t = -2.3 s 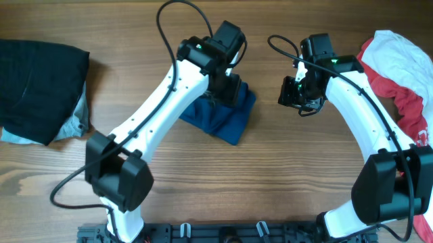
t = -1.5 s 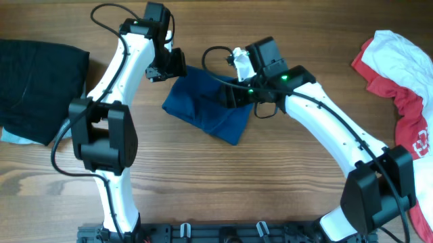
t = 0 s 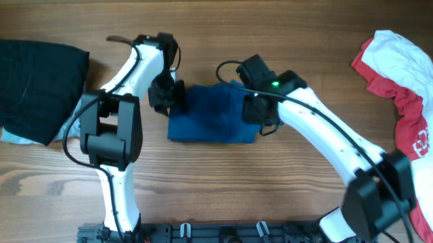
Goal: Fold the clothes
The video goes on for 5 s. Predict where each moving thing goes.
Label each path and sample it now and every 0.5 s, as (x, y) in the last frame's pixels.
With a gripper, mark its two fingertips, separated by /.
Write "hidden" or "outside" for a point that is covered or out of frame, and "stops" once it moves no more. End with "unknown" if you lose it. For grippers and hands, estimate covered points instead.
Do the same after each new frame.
blue folded garment: (212, 114) (209, 127) (209, 127) (207, 131) (206, 134) (206, 135) (206, 137) (118, 72) (46, 63) (30, 70) (26, 77)
robot's left gripper: (171, 116)/(184, 114) (159, 120)/(180, 113) (169, 103)/(185, 100) (168, 142)/(168, 142) (149, 98)/(180, 91) (184, 105)/(209, 106) (216, 121)/(217, 121) (120, 46)/(121, 46) (21, 43)/(22, 42) outside/(1, 52) outside
robot's right gripper: (256, 117)/(259, 118) (236, 112)/(240, 111) (234, 124)/(236, 124) (259, 107)/(264, 107) (264, 105)/(274, 104) (265, 111)/(276, 110) (269, 115)/(279, 114) (273, 114)/(281, 114) (275, 116)/(283, 116) (276, 118)/(284, 117) (271, 111)/(284, 111)

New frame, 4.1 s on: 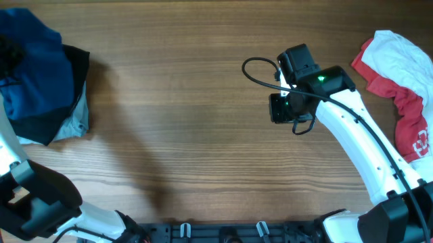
blue folded garment: (33, 65) (29, 71) (25, 78) (22, 83) stops
robot's left gripper: (14, 46)/(15, 45) outside outside (130, 48)/(160, 38) (138, 114)/(172, 105) (153, 102)/(191, 105) (99, 105)/(135, 98) (108, 119)/(143, 114) (105, 124)/(141, 117) (119, 128)/(157, 127) (119, 124)/(158, 121)
robot's right gripper: (275, 116)/(283, 116) (276, 118)/(284, 118) (263, 106)/(287, 106) (245, 76)/(277, 75) (273, 98)/(307, 100) (296, 110)/(332, 111) (296, 110)/(333, 113) (302, 107)/(337, 111) (328, 120)/(359, 131) (312, 127)/(346, 129) (314, 126)/(349, 130)

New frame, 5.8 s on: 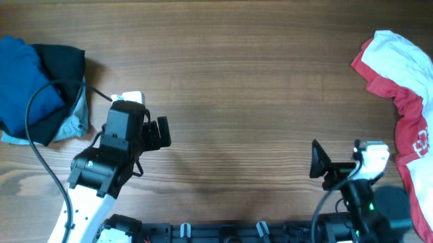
robot's left gripper: (127, 126)/(164, 122) (128, 126)/(165, 123) (128, 126)/(165, 123) (128, 126)/(165, 123) (120, 132)/(156, 126) (97, 144)/(131, 132) (98, 125)/(133, 120) (112, 130)/(147, 128) stops
robot's right gripper: (315, 141)/(354, 140) (309, 123)/(349, 116) (302, 126)/(340, 122) stops

